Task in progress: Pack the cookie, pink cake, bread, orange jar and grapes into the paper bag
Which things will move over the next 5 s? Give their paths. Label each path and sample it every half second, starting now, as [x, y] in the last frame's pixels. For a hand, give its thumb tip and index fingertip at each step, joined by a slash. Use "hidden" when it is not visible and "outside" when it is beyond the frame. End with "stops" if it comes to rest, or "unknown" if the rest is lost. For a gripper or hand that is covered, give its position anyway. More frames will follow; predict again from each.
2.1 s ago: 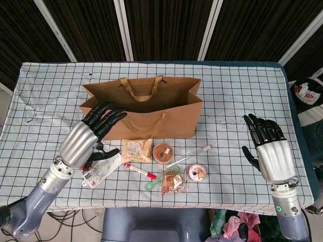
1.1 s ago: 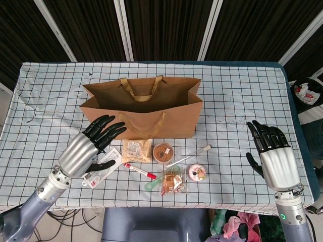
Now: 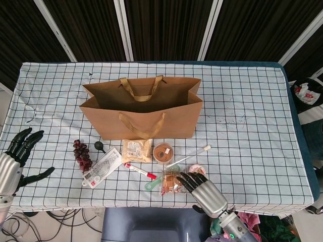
wrapped bread bun: [174, 183] [173, 183] [170, 181] [185, 166] [219, 122] [212, 93] [167, 90] [163, 90] [162, 119] hidden [154, 114]
left robot hand: [53, 168]/[43, 136] [52, 166]/[40, 133] [50, 165]/[37, 131] [51, 165]/[38, 132] stops
right robot hand: [194, 207]/[177, 177] [179, 195]/[163, 168] [173, 192]/[161, 170] [188, 179]/[181, 154] [217, 137]/[223, 108] [210, 108]/[217, 78] [170, 106]/[167, 74] [165, 101]/[161, 71] [161, 115]/[157, 73] [171, 110]/[172, 68] [199, 108]/[204, 64]

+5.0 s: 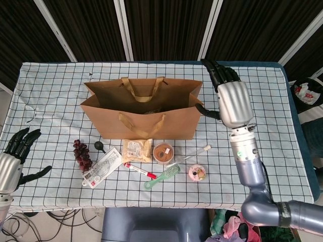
pink cake: [197, 173] [197, 173] [197, 173] [197, 173] [197, 173] [196, 171] [195, 166] [208, 132] [215, 95] [176, 89] [165, 112]
left robot hand: [51, 167]/[40, 133] [49, 166]/[38, 132] [48, 165]/[37, 131] [47, 165]/[34, 131] [47, 165]/[34, 130] [47, 164]/[34, 130] [47, 164]/[33, 130] [48, 165]/[35, 130] [49, 165]/[36, 131] [48, 164]/[35, 130] [47, 163]/[33, 129]
right robot hand: [197, 105]/[202, 60] [233, 151]/[227, 114] [219, 182]/[206, 150] [206, 188]/[192, 158] [202, 188]/[190, 161] [198, 182]/[190, 160] [195, 176]/[189, 155] [205, 143]/[205, 120] [209, 108]/[212, 81] [176, 103]/[171, 73] [168, 111]/[162, 74]

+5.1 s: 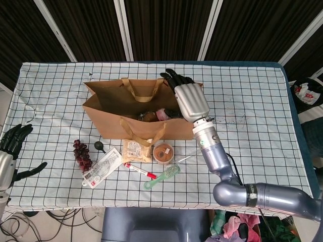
left robot hand: [46, 163]/[32, 129] [48, 164]/[34, 129] [50, 165]/[38, 130] [59, 167]/[53, 133] [89, 174]/[95, 143] [123, 177]/[140, 150] [138, 172]/[154, 145] [140, 168]/[154, 142] [141, 167]/[155, 142] [135, 167]/[148, 145] [132, 166]/[143, 146]
right robot hand: [167, 112]/[161, 74] [185, 103]/[186, 62] [228, 110]/[235, 70] [263, 149]/[270, 114] [274, 173]/[286, 141] [274, 176]/[288, 145] [274, 176]/[287, 145] [276, 175]/[289, 144] [279, 172]/[293, 143] stops

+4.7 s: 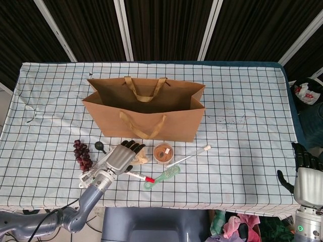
beige cookie packet: [133, 154] [132, 155] [132, 156] [141, 153] [156, 130] [164, 99] [157, 103] [161, 115] [164, 116] stops
white ruler set case: [100, 169] [98, 172] [97, 175] stops
left robot hand: [132, 167]/[145, 145] [132, 165]/[143, 147] [132, 164]/[142, 149] [140, 162]/[153, 145] [156, 140]/[170, 119] [163, 110]/[177, 85] [154, 101]/[165, 69] [140, 107]/[147, 71] [110, 144]/[118, 114] [109, 175]/[123, 150] [138, 175]/[155, 151]

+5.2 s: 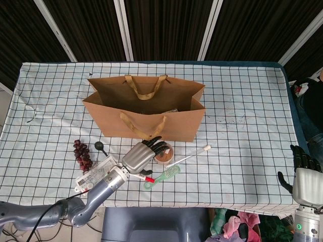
orange jar: [164, 153] [164, 153] [164, 153] [163, 154] [168, 154] [177, 164] [175, 147] [157, 106] [142, 101] [135, 113] hidden
left robot hand: [152, 172]/[169, 148] [160, 169]/[176, 145] [160, 167]/[177, 144] [160, 165]/[174, 144] [165, 165]/[178, 144] [173, 177]/[189, 154] [172, 162]/[186, 133] [160, 123]/[164, 89] [148, 111]/[151, 73] [130, 119]/[132, 79] [93, 139]/[92, 106]

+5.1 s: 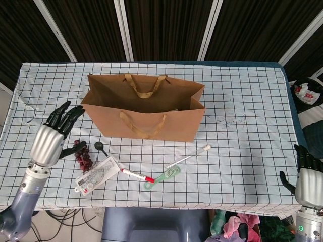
bunch of purple grapes: [83, 156] [83, 156] [83, 156] [83, 156] [84, 157] [85, 157] [85, 156] [91, 154] [108, 140] [128, 113] [142, 95]
left robot hand: [85, 143]/[84, 111] [66, 158]/[76, 129] [74, 163]/[89, 136] [76, 165]/[92, 141] [81, 164]/[94, 147] [84, 163]/[93, 150] [83, 162]/[91, 149] [88, 159]/[98, 145] [105, 145]/[117, 129] [125, 116]/[138, 98] [137, 97]/[150, 77]
right robot hand: [282, 172]/[295, 145] [274, 173]/[285, 147] stops

